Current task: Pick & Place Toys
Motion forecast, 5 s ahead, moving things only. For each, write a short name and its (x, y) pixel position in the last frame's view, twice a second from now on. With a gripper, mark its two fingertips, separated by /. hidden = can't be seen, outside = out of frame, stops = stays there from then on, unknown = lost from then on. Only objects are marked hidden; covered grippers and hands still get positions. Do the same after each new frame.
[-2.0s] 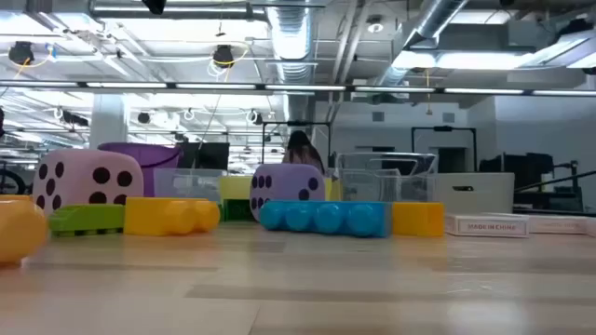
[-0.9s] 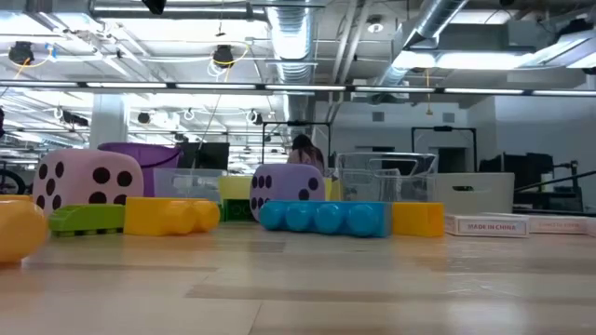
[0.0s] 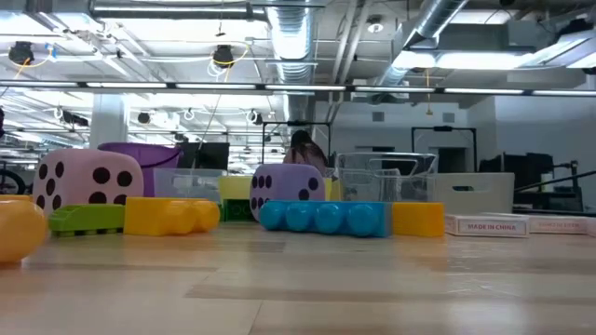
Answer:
robot's left gripper: outside outside outside outside outside outside (307, 9)/outside (342, 108)/(331, 83) (341, 164)/(325, 151) (330, 166)/(311, 146) (342, 191)/(325, 185)

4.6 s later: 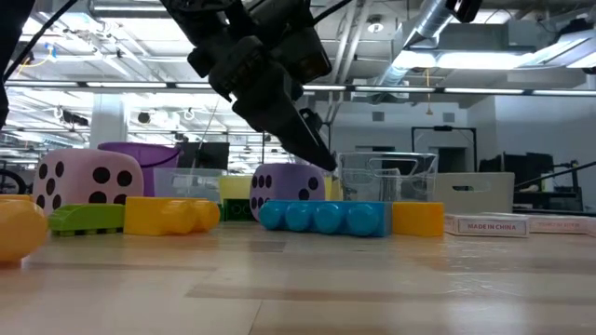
long blue toy block: (325, 218) (325, 218) (325, 218) (325, 218) (325, 218) (325, 218) (324, 218) (322, 218) (321, 218) (321, 195) (323, 88)
robot's left gripper: (332, 166)/(312, 147) (343, 194)/(328, 188) (360, 105)/(358, 70) (350, 44)/outside (353, 185)/(352, 176) (360, 197)/(347, 204) (343, 210)/(328, 220) (324, 228)/(307, 240) (322, 231)/(307, 242) (327, 219)/(317, 227) (340, 53)/(342, 30)

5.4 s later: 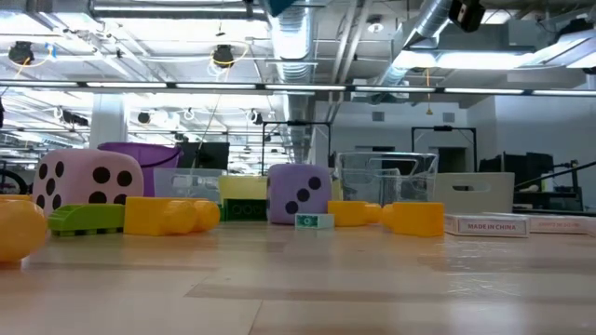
long blue toy block: (288, 0) (280, 5) (267, 28) (240, 71) (207, 116) (203, 162) (198, 193) stops
robot's left gripper: outside (288, 3)/outside (267, 21)/(285, 11) (232, 75)/(254, 71) (201, 115)/(223, 112) (204, 142)/(231, 138) (266, 87)/(277, 56) (271, 34)/outside (219, 69)/(170, 25) (231, 136)/(184, 114) (212, 168)/(154, 158)

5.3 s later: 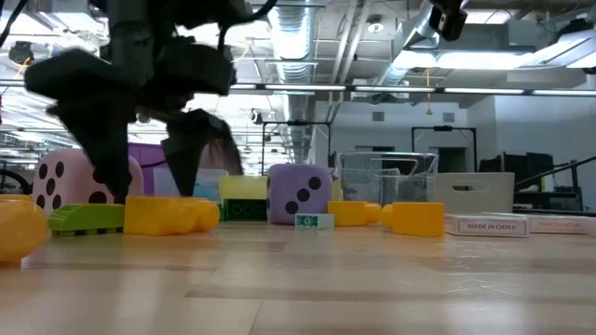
orange toy block: (171, 216) (198, 198) (200, 198) (200, 198) (200, 198) (236, 143) (269, 81) (263, 62) (256, 42) (243, 59) (232, 111)
robot's left gripper: (182, 197)/(120, 197) (195, 200)/(145, 200) (197, 201)/(190, 195) (182, 207)/(219, 189) (184, 204)/(209, 190) (223, 184)/(235, 174) outside outside outside (235, 72)/(245, 70) (227, 111)/(238, 110)
robot's right gripper: outside outside outside outside outside/(403, 6) outside/(403, 6) outside/(402, 5) outside/(400, 2) stops

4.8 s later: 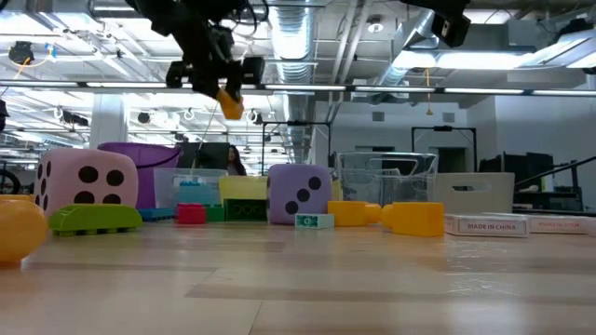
orange toy block: (230, 102) (229, 140) (221, 193) (220, 202) stops
robot's left gripper: (227, 101)/(237, 101) (226, 117)/(244, 116) (224, 120)/(245, 119) (286, 73)/(289, 49) (280, 39)/(273, 10) (124, 65)/outside outside outside (25, 170)/outside (37, 162)/outside (26, 209)/outside
robot's right gripper: outside outside outside outside outside outside outside outside/(402, 4) outside/(403, 7) outside/(404, 9) outside/(406, 13)

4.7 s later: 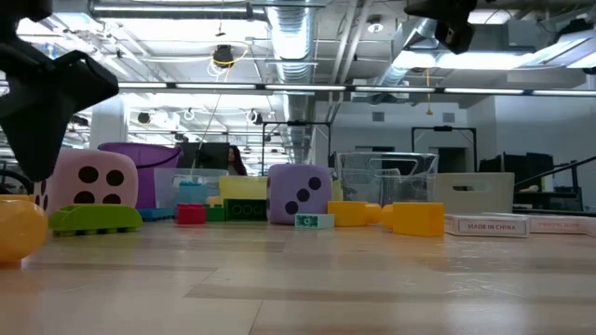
orange toy block: (13, 231) (9, 231) (5, 231) (35, 118) (126, 28) (227, 42) (220, 99) (210, 162) (205, 200) stops
robot's left gripper: (33, 174)/outside (16, 228)/outside outside outside (197, 30)/outside (222, 59)/(242, 49) (211, 90)/(233, 83) (207, 93)/(231, 87) (213, 95)/(237, 84) (250, 61)/(254, 29) (256, 78)/(246, 40)

